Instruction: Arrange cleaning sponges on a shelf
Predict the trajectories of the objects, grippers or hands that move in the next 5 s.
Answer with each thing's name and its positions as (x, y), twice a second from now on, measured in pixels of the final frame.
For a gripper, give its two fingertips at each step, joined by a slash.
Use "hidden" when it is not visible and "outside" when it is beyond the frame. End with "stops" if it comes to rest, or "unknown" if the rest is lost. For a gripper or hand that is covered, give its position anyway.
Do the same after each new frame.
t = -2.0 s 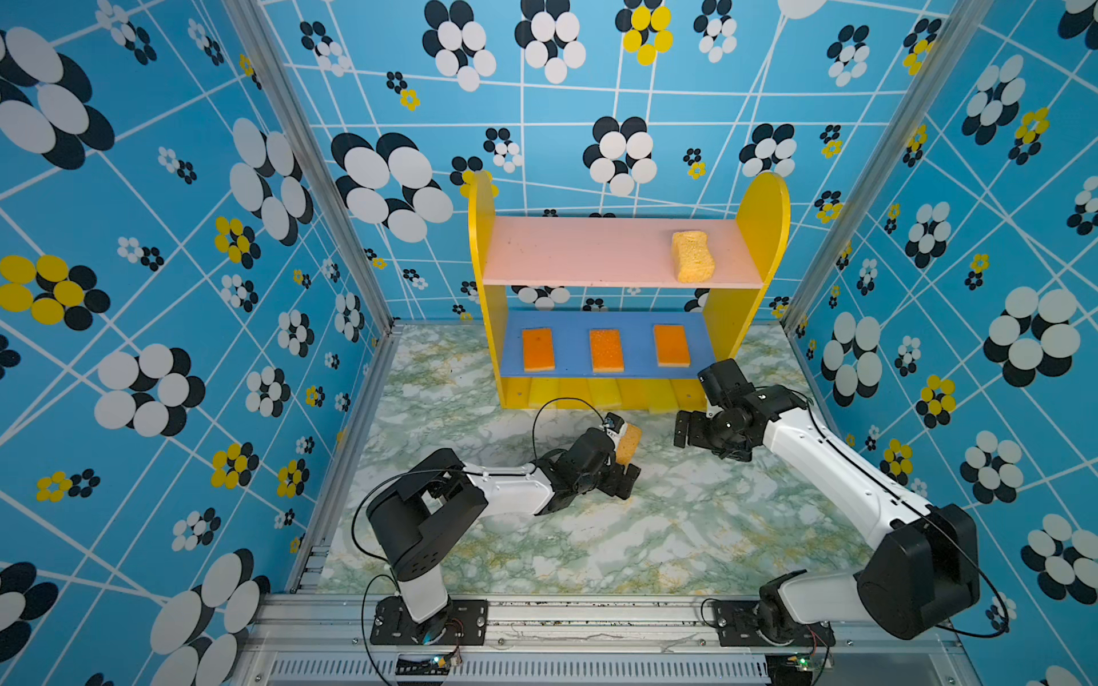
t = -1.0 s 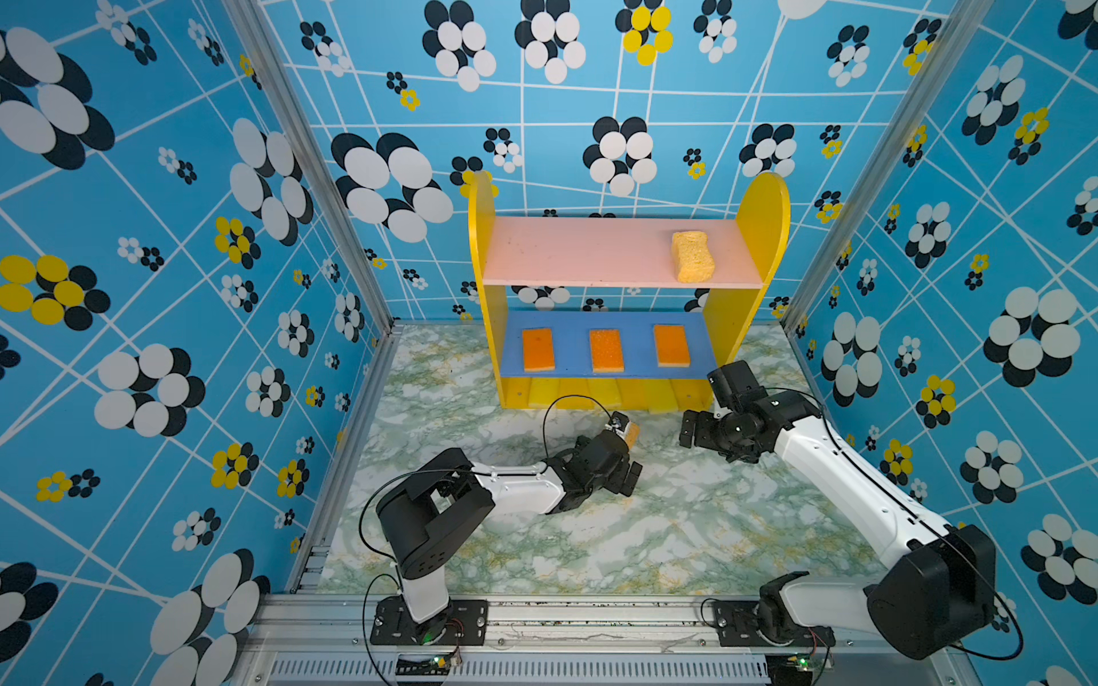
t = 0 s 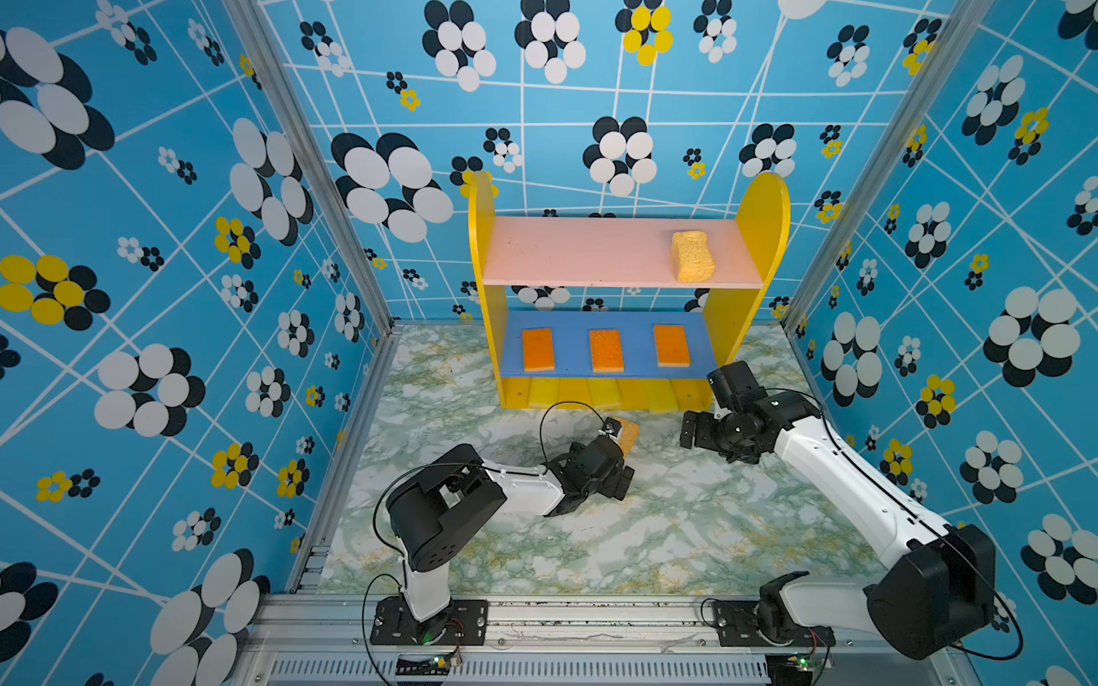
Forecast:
yellow porous sponge: (624, 441) (624, 441) (624, 441) (624, 441) (624, 441) (624, 440) (618, 417) (598, 352) (584, 275) (607, 223) (595, 221)
robot's left gripper: (592, 452)/(629, 471) (595, 457)/(622, 471) (597, 458)/(621, 470) (593, 455)/(630, 473) (602, 449)/(640, 464) (603, 452)/(625, 461) (598, 436)/(621, 446) (559, 378)/(589, 390) (552, 295)/(585, 305) (586, 245)/(617, 252) (571, 243)/(601, 247)
robot's right gripper: (682, 438)/(727, 449) (684, 440)/(729, 451) (684, 440)/(729, 451) (684, 440)/(729, 451) (684, 439)/(730, 450) (685, 441)/(730, 452) (679, 443)/(723, 454) (664, 448)/(706, 458) (659, 439)/(701, 450) (662, 439)/(704, 451) (665, 446)/(706, 458)

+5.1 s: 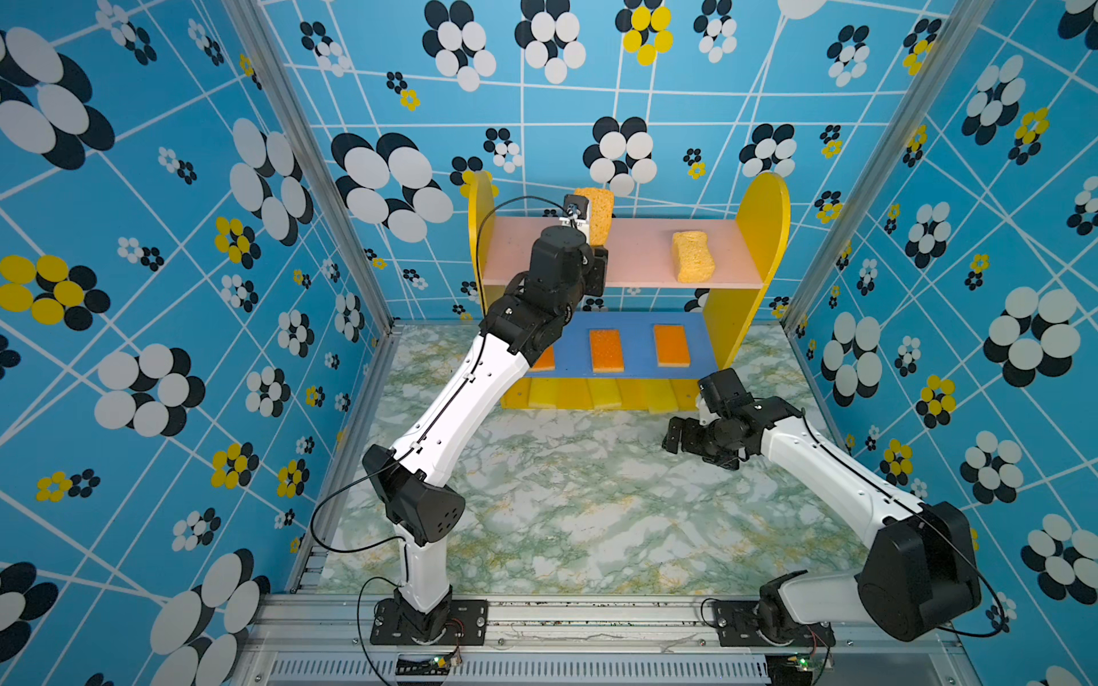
yellow porous sponge: (592, 220) (590, 226) (587, 236) stops
robot's left gripper: (570, 244)/(601, 248) (568, 253)/(598, 256) (564, 253)/(599, 256) (563, 257)/(599, 261) (555, 256)/(606, 261) (551, 256)/(603, 261) (545, 248)/(601, 256) (501, 282)/(561, 295) (453, 328)/(510, 338) (430, 380)/(478, 384) (435, 405)/(479, 407)
robot's right gripper: (664, 445)/(705, 457) (661, 447)/(702, 459) (661, 447)/(701, 459) (660, 445)/(701, 458) (660, 445)/(701, 457) (660, 445)/(700, 457) (659, 429)/(700, 439) (668, 403)/(711, 405) (693, 389)/(741, 385) (722, 373)/(772, 374) (715, 404)/(760, 406)

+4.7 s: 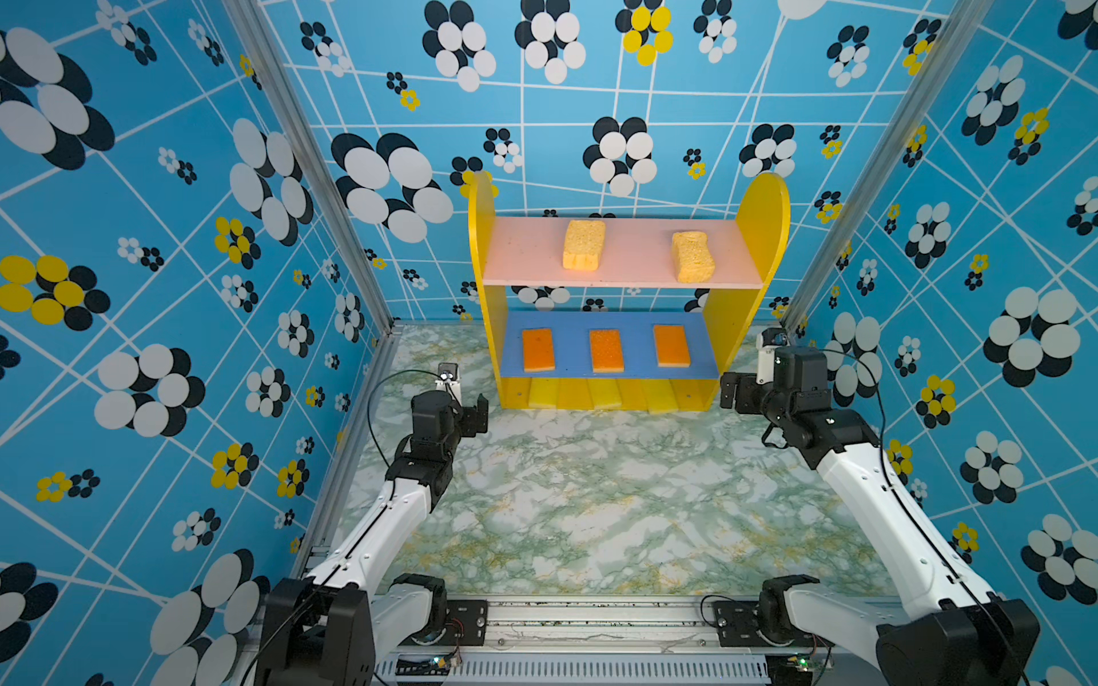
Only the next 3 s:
robot's right gripper: (722, 380)/(770, 382) (714, 403)/(758, 405) (710, 413)/(753, 415) stops

